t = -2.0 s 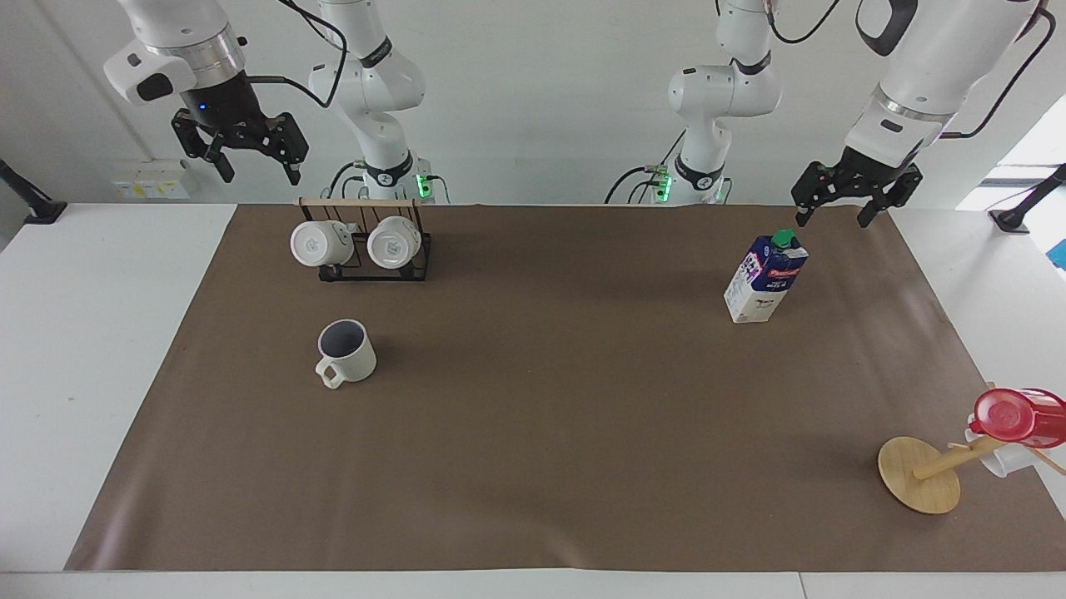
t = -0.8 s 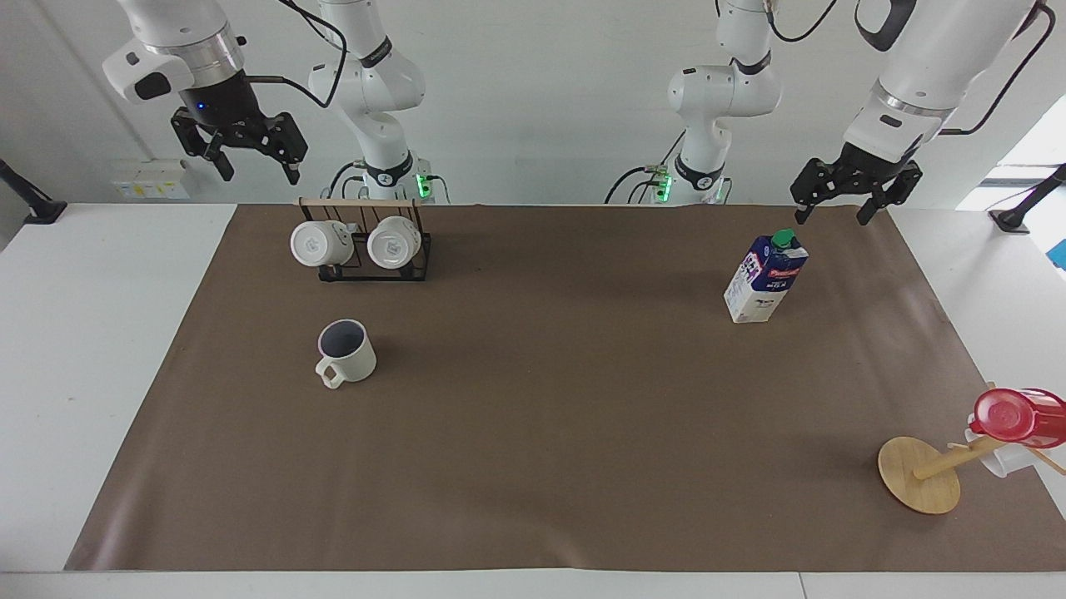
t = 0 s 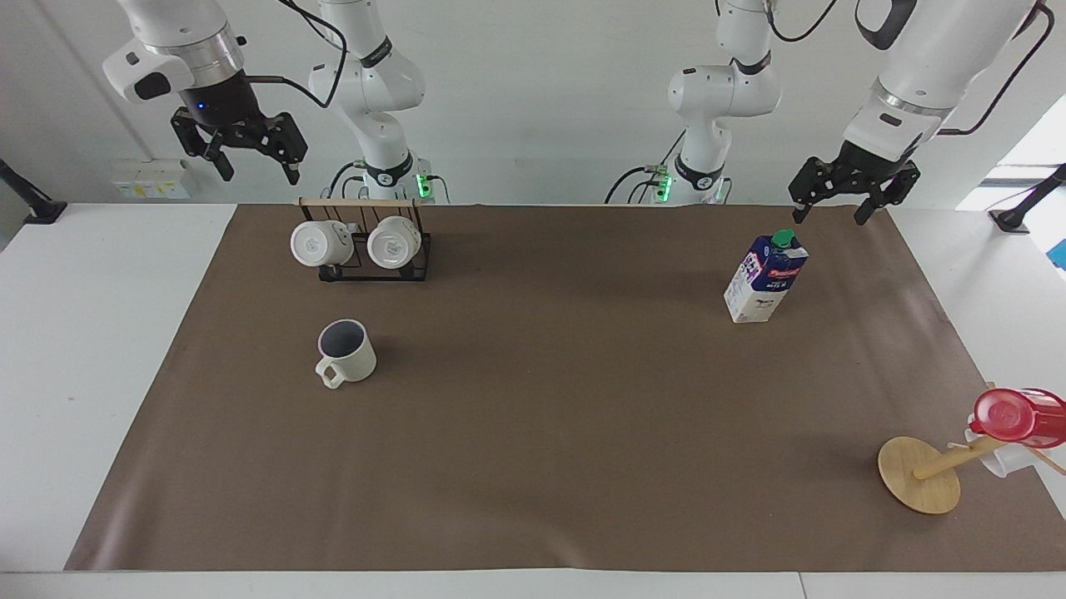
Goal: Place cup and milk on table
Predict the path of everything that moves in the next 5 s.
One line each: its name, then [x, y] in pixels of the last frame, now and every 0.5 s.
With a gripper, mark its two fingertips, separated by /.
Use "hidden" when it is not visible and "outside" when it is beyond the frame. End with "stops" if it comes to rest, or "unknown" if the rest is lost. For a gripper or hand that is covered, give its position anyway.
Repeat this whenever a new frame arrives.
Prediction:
white mug with dark interior: [346, 353] [346, 353] [346, 353] [346, 353] [346, 353] [346, 353] [346, 353] [345, 352] [342, 351] [369, 340] [424, 329]
robot's right gripper: [231, 176]/[292, 180] [234, 179]/[294, 183] [245, 205]/[304, 210] [296, 260]/[351, 261] [325, 310]/[377, 309] [337, 329]/[386, 328] [343, 336]/[389, 335] [359, 340]/[374, 340] [365, 344]/[367, 344] [388, 330]/[390, 330] [444, 319]/[446, 319]

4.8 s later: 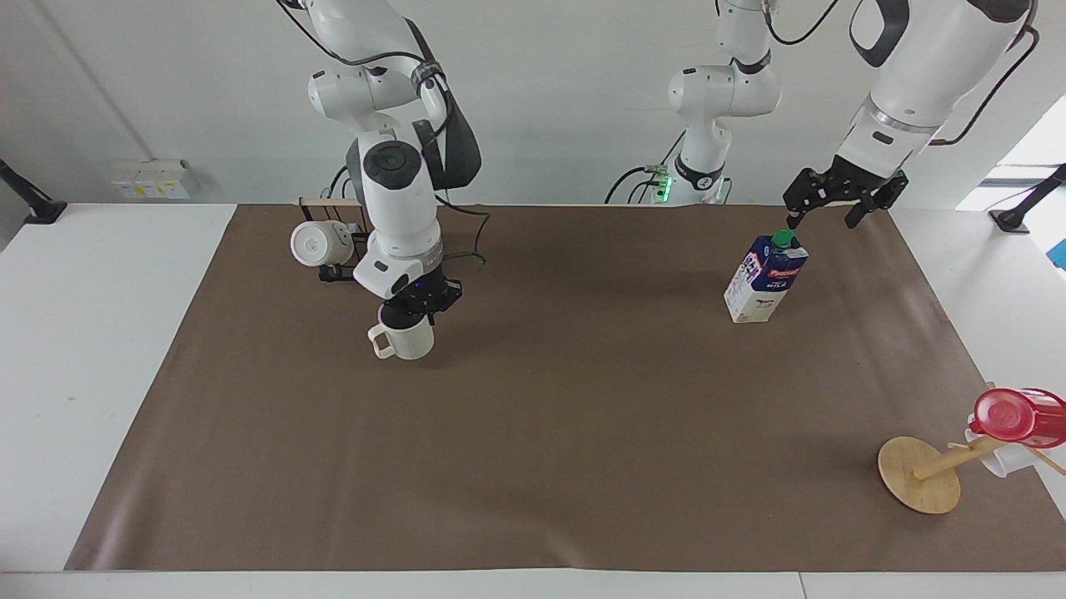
white mug with dark interior: [405, 333] [454, 324] [495, 322] [513, 320] stops
robot's left gripper: [794, 225]/[848, 224] [781, 230]/[833, 229] [772, 226]/[823, 226] [768, 232]/[818, 232] [768, 238]/[817, 240] [766, 238]/[814, 240] [761, 242]/[809, 244] [758, 247]/[805, 249] [757, 250]/[804, 252] [762, 254]/[794, 255] [765, 254]/[794, 255]
robot's right gripper: [427, 322]/[429, 322] [476, 318]/[478, 318] [524, 322]/[526, 322] [537, 314]/[539, 314] [536, 316]/[538, 315] [531, 318]/[544, 316] [520, 314]/[565, 309] [483, 295]/[535, 292] [427, 288]/[481, 290] [338, 251]/[394, 256] [277, 224]/[332, 231]

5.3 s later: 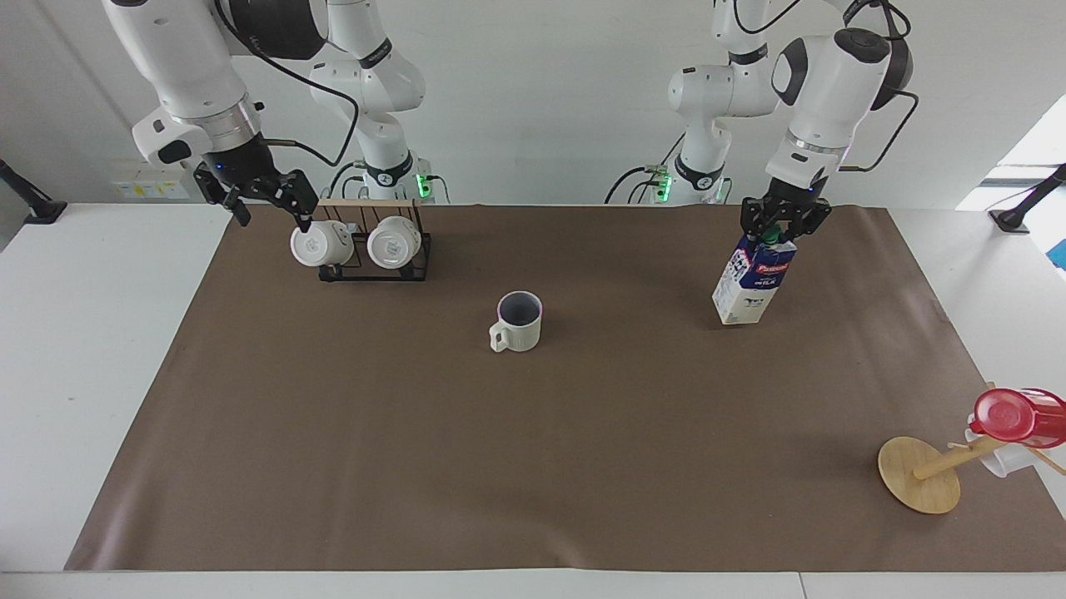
blue and white milk carton: [753, 276] [694, 265] [662, 281] [604, 293] [601, 304] stops
robot's left gripper: [751, 249]/[780, 249] [689, 234]/[718, 232] [656, 253]/[686, 252] [597, 268]/[625, 265] [591, 280]/[620, 278] [592, 285]/[621, 282] [585, 284]/[629, 280] [584, 275]/[633, 270] [637, 246]/[692, 241] [737, 228]/[795, 223] [786, 225]/[844, 220]
robot's right gripper: [248, 222]/[304, 228] [227, 206]/[285, 213] [220, 169]/[280, 176] [228, 168]/[287, 174] stops

